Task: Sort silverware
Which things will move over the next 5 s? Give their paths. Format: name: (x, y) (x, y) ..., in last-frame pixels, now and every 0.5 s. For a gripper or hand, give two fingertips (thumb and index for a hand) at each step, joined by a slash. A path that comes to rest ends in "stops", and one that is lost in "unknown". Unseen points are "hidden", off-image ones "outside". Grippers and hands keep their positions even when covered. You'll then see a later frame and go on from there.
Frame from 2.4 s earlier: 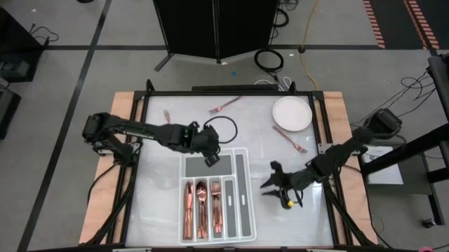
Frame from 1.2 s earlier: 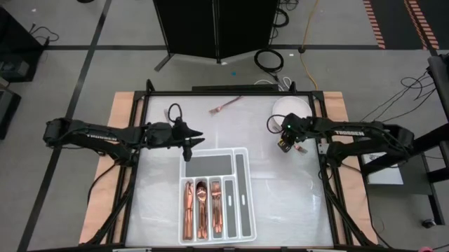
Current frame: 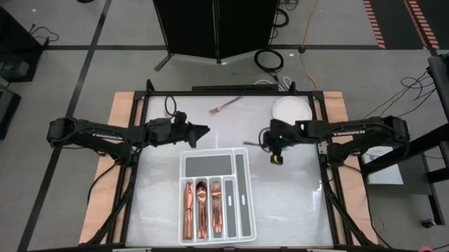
copper fork: (263, 146) (243, 157) (224, 167) (221, 167) (220, 167) (219, 163) (210, 169) (211, 189) (213, 205) (213, 211) (214, 212)
robot's left gripper: (208, 127)/(210, 129) (214, 146)/(216, 145) (217, 168)/(220, 168) (216, 174)/(218, 174) (218, 174)/(218, 174) (218, 168)/(218, 168) (211, 176)/(211, 176) (208, 204)/(208, 204) (213, 217)/(213, 217) (216, 214)/(216, 214) (219, 215)/(219, 214)
robot's right gripper: (263, 145)/(263, 145) (239, 161)/(239, 161) (225, 169)/(225, 168) (221, 168)/(221, 168) (220, 170)/(220, 169) (226, 163)/(224, 158) (238, 171)/(237, 164) (238, 206)/(236, 199) (234, 233)/(233, 225) outside/(223, 246) outside/(224, 248)

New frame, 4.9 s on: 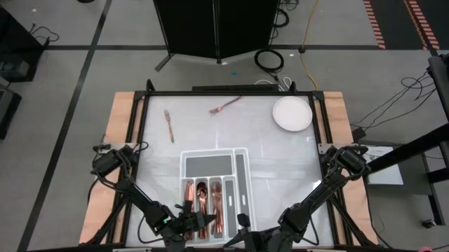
human hand: outside outside outside outside outside outside outside outside (247, 248)/(243, 239) (253, 239)/(249, 229) (253, 235)/(250, 224)
robot's left gripper: (218, 215)/(218, 215) (219, 214)/(220, 213) (220, 209)/(222, 209) (223, 209)/(225, 210) (210, 184)/(213, 188) (191, 158)/(194, 162) (191, 161)/(191, 167) (190, 143)/(192, 148) stops
robot's right gripper: outside/(223, 247) outside/(225, 251) outside/(225, 250) outside/(226, 248) (227, 233)/(226, 225) (220, 182)/(220, 176) (221, 125)/(223, 120) (225, 113)/(227, 109) (223, 109)/(224, 104) (232, 107)/(231, 104) (229, 102)/(229, 99)

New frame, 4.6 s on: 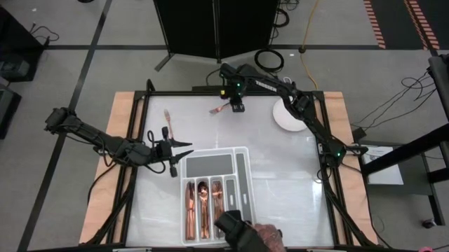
copper fork: (169, 125) (169, 125) (169, 125) (169, 125) (169, 125) (169, 125) (169, 125) (171, 127) (175, 129) (181, 134) (190, 145)
robot's left gripper: (193, 144)/(194, 150) (192, 142)/(194, 147) (189, 137)/(191, 143) (166, 115)/(170, 118) (165, 117)/(170, 117) (166, 122)/(170, 122) (168, 124)/(172, 124) (170, 125)/(171, 125) (174, 125)/(174, 125) (181, 130)/(181, 130) (195, 139)/(195, 139)
robot's right gripper: (232, 105)/(231, 103) (229, 102)/(229, 99) (227, 106)/(226, 101) (228, 101)/(229, 94) (227, 104)/(227, 97) (232, 113)/(232, 105) (238, 116)/(238, 109) (238, 116)/(238, 109) (240, 115)/(240, 108) stops

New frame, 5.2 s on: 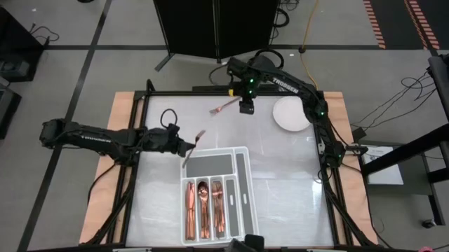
copper fork: (193, 148) (203, 167) (211, 185) (217, 201) (218, 204) stops
robot's left gripper: (196, 145)/(196, 145) (203, 165)/(203, 165) (213, 185)/(213, 185) (219, 199)/(219, 199) (220, 204)/(220, 204) (220, 200)/(220, 200) (216, 201)/(216, 201) (215, 203)/(217, 202) (211, 190)/(215, 192) (217, 140)/(221, 144) (222, 98)/(224, 101)
robot's right gripper: (243, 110)/(244, 104) (249, 97)/(251, 90) (248, 101)/(249, 95) (246, 118)/(247, 111) (253, 127)/(254, 121) (264, 127)/(264, 120) (266, 125)/(266, 118) (264, 124)/(265, 117) (265, 125)/(265, 117) (266, 129)/(267, 121) (270, 135)/(269, 127)

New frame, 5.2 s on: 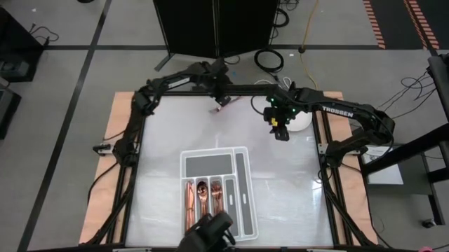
human hand: outside outside outside (284, 236)/(286, 220) (267, 236)/(267, 222) (250, 238)/(248, 225) (248, 237)/(245, 226) (254, 234)/(252, 222) (256, 236)/(257, 222) (247, 246)/(255, 228) (235, 249)/(232, 238)
robot's left gripper: (222, 99)/(224, 102) (220, 104)/(222, 106) (215, 92)/(217, 95) (198, 99)/(200, 102) stops
robot's right gripper: (270, 133)/(270, 126) (270, 132)/(269, 125) (257, 122)/(257, 115) (246, 99)/(246, 92) (238, 97)/(238, 91) (229, 108)/(227, 102) (231, 110)/(229, 104) (235, 108)/(233, 102) (236, 107)/(235, 102) (227, 106)/(228, 101) (219, 112)/(218, 106)

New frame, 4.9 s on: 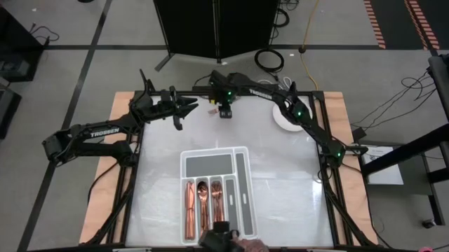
copper fork: (224, 105) hidden (224, 105) (224, 105) (224, 105) (224, 105) (224, 105) (222, 111) (215, 125) (210, 136) hidden
robot's left gripper: (197, 100)/(198, 104) (197, 100)/(198, 105) (196, 100)/(197, 105) (188, 103)/(189, 107) (190, 108)/(190, 113) (188, 105)/(188, 109) (188, 107)/(188, 110) (188, 107)/(187, 111) (189, 112)/(188, 116) (187, 115)/(188, 120) (195, 128)/(195, 133)
robot's right gripper: (221, 110)/(221, 103) (212, 109)/(213, 102) (204, 111)/(206, 105) (206, 114)/(209, 108) (207, 115)/(210, 109) (207, 114)/(211, 109) (208, 112)/(210, 110) (211, 116)/(211, 116) (204, 134)/(204, 134) (201, 137)/(201, 137) (202, 129)/(202, 129)

